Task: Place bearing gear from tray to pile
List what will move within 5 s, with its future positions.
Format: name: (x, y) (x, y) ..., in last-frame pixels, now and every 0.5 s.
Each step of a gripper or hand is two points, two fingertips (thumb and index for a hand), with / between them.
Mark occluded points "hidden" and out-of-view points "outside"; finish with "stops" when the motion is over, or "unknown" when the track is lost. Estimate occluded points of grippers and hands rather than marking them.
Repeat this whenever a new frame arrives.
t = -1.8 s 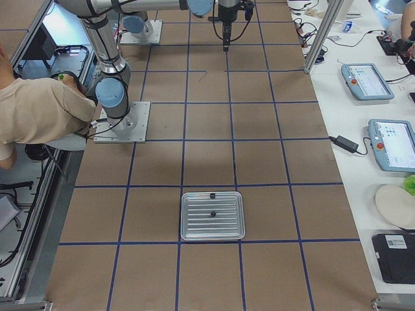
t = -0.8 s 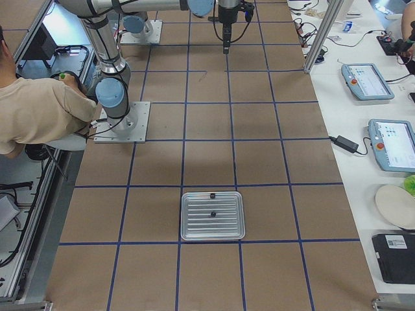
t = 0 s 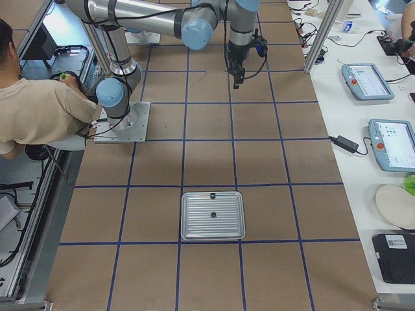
small black bearing gear: (213, 214) (213, 214) (213, 214) hidden hidden hidden hidden hidden hidden (230, 90) (224, 76)
robot's right gripper: (231, 75)/(236, 89) (230, 150)/(236, 169) (218, 196)/(226, 215) (213, 205)/(220, 223) (211, 206)/(217, 221) (212, 208)/(216, 219) (212, 211)/(214, 216) (223, 186)/(224, 191) (232, 122)/(233, 126) (232, 78)/(232, 82) (221, 62)/(220, 65)

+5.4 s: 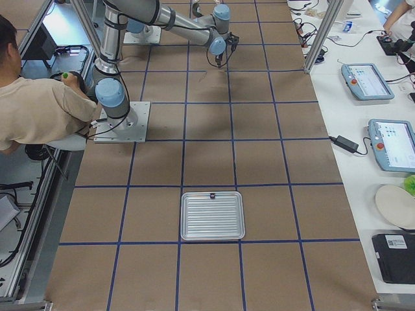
small black bearing gear: (220, 65) (220, 65) (220, 65) (220, 65) (220, 65) (220, 65) (220, 65) (220, 66) (219, 66) (222, 61) (229, 49)
human hand: (64, 76)/(68, 73) outside outside outside outside (65, 66)/(69, 62) (62, 67)/(64, 62) (59, 67)/(61, 62) (57, 68)/(58, 62) (54, 69)/(55, 63) (50, 70)/(51, 65)
robot's left gripper: outside outside outside/(230, 8) (233, 26)/(232, 35) (231, 44)/(228, 53) (226, 55)/(223, 64) (222, 59)/(219, 68) (221, 62)/(219, 67) (220, 63)/(219, 67) (220, 64)/(219, 66) (226, 56)/(225, 58)
robot's right gripper: (220, 61)/(219, 65) (231, 61)/(230, 72) (237, 84)/(243, 97) (229, 130)/(242, 144) (211, 171)/(229, 180) (202, 192)/(221, 197) (202, 196)/(218, 201) (203, 197)/(215, 200) (204, 196)/(215, 200) (206, 197)/(215, 200) (208, 198)/(213, 200)

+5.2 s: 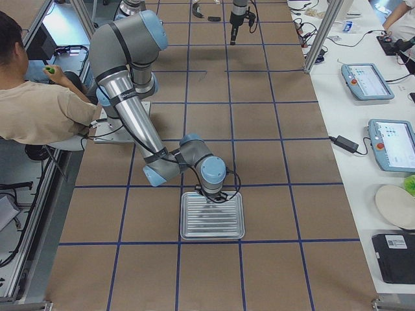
small black bearing gear: (232, 43) (230, 23) (229, 4) (223, 8) (218, 11) (215, 14) hidden hidden hidden hidden hidden
small black bearing gear: hidden hidden (219, 161) (223, 117) (227, 80) hidden hidden (221, 66) stops
robot's left gripper: (233, 41)/(232, 44) (237, 10)/(238, 12) (228, 2)/(228, 4) (220, 6)/(221, 8) (217, 10)/(217, 12) (214, 12)/(215, 14) (213, 10)/(213, 12) (212, 11)/(212, 13) (213, 8)/(213, 13) outside/(221, 6) (232, 5)/(233, 13)
robot's right gripper: (209, 199)/(213, 200) (210, 194)/(214, 195) (217, 159)/(221, 161) (225, 109)/(229, 111) (223, 73)/(226, 74) (220, 64)/(222, 66) (220, 59)/(231, 64) (225, 43)/(238, 51) (223, 37)/(232, 48) (222, 43)/(222, 56) (221, 46)/(218, 58)

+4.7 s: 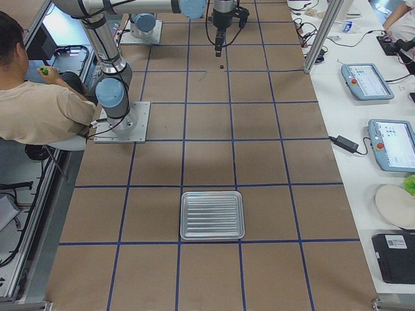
human hand: (43, 72)/(43, 67) (47, 60)/(50, 55) (53, 57)/(57, 52) (60, 58)/(64, 55) (61, 61)/(65, 58) (62, 65)/(66, 61) stops
robot's left gripper: outside/(227, 5) (235, 12)/(235, 20) (236, 35)/(234, 42) (230, 51)/(228, 59) (227, 56)/(225, 64) (225, 61)/(224, 68) (225, 63)/(223, 69) (224, 65)/(223, 67) (227, 60)/(227, 62) (237, 32)/(237, 34) (236, 8)/(236, 10)
robot's right gripper: (221, 44)/(218, 56) (223, 47)/(220, 60) (233, 47)/(231, 60) (232, 46)/(230, 58) stops

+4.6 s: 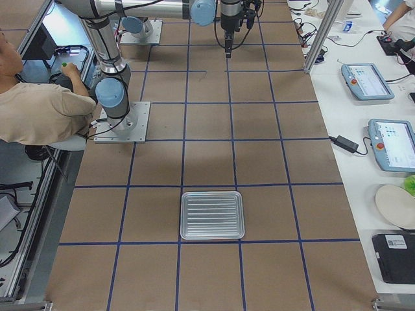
human hand: (63, 67)/(67, 63) (63, 67)/(67, 64) (63, 68)/(67, 65) (61, 71)/(66, 68) (55, 81)/(59, 78) (62, 79)/(66, 76) (67, 76)/(71, 73) stops
robot's left gripper: (238, 29)/(238, 31) (235, 7)/(235, 8) (225, 3)/(225, 5) (218, 5)/(218, 6) (215, 7)/(215, 9) (214, 8)/(214, 9) (214, 9)/(214, 10) (215, 6)/(215, 10) outside/(218, 6) outside outside

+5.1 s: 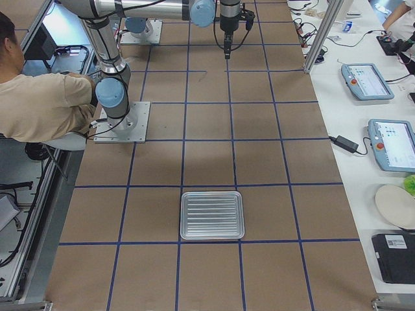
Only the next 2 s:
human hand: (67, 76)/(71, 73) (67, 63)/(71, 58) (68, 51)/(71, 45) (72, 43)/(75, 37) (77, 36)/(80, 30)

